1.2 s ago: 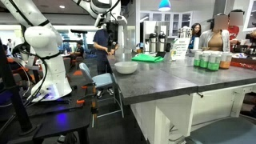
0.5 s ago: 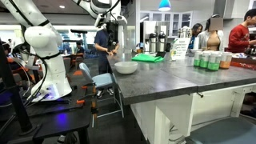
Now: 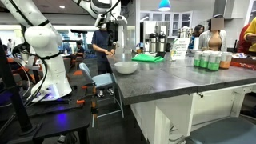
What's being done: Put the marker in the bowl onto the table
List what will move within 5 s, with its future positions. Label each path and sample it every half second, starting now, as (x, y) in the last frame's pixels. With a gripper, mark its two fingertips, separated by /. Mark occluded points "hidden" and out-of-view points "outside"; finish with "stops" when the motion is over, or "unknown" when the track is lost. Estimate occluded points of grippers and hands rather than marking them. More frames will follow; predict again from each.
dark marker: hidden hidden hidden hidden hidden hidden hidden hidden (141, 54) (144, 61) (143, 66)
gripper: (114, 49)/(110, 52) (121, 50)/(117, 51) (128, 61)/(124, 60) (132, 68)/(128, 66) (131, 71)/(129, 69) (131, 71)/(130, 71) (130, 68)/(130, 67) (134, 54)/(133, 54) (144, 54)/(143, 55) (146, 61)/(144, 61) (145, 65)/(143, 66)

